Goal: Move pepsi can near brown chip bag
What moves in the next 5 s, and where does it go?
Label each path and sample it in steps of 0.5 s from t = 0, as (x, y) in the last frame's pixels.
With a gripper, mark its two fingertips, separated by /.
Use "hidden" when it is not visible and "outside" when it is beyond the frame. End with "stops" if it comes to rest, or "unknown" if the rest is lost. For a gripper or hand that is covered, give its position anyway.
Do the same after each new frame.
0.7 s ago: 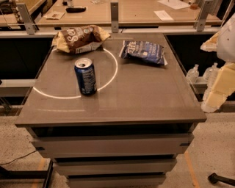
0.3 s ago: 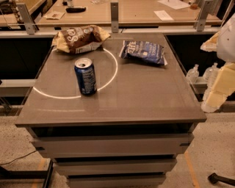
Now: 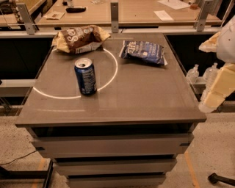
robot gripper with yellow fingers: (201, 48)/(205, 109) (198, 54)/(198, 112) (192, 56)/(189, 111) (184, 57)/(179, 107) (177, 60)/(171, 106) (171, 61)/(167, 108) (159, 63)/(151, 112) (133, 72)/(120, 123) (120, 80)/(99, 128) (115, 85)/(87, 125) (113, 81)/(80, 116)

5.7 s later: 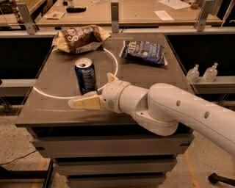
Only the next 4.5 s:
blue pepsi can: (86, 77) (84, 76) (81, 76) (81, 72) (85, 69) (84, 70) (81, 67) (78, 64) (78, 64) (78, 52)
robot gripper with yellow fingers: (109, 75)/(71, 104) (99, 73)/(60, 100) (91, 68)/(55, 96) (89, 63)/(61, 84) (88, 62)/(67, 78) (86, 62)/(67, 77) (83, 60)/(65, 74) (80, 57)/(63, 70) (80, 57)/(63, 70) (80, 46)/(64, 58)

